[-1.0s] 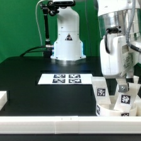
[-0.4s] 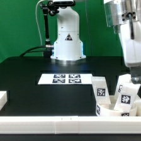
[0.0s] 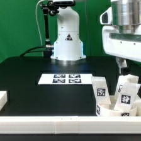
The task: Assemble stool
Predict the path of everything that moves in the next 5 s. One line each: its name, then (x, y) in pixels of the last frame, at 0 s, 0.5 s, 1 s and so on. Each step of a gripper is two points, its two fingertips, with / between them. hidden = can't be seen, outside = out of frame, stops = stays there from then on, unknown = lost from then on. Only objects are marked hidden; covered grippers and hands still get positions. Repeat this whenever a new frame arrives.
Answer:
white stool leg: (127, 98) (127, 98) (127, 98) (127, 98) (127, 98) (126, 98) (126, 98) (124, 99) (122, 101) (118, 101) (117, 101)
white stool leg: (101, 91) (101, 91) (101, 91) (101, 91) (101, 91) (101, 91) (100, 91) (99, 91) (101, 91) (104, 90) (104, 90)
white stool leg: (125, 88) (125, 88) (125, 88) (125, 88) (125, 88) (125, 88) (125, 88) (126, 88) (130, 90) (134, 92) (134, 93)
gripper: (127, 75)/outside (122, 76)/outside (118, 78)/outside (118, 81)/outside (119, 86)/(137, 80) (116, 93)/(130, 86) (118, 92)/(126, 88) (115, 91)/(127, 89) (115, 92)/(130, 93) (112, 91)/(127, 94) (105, 84)/(132, 89)

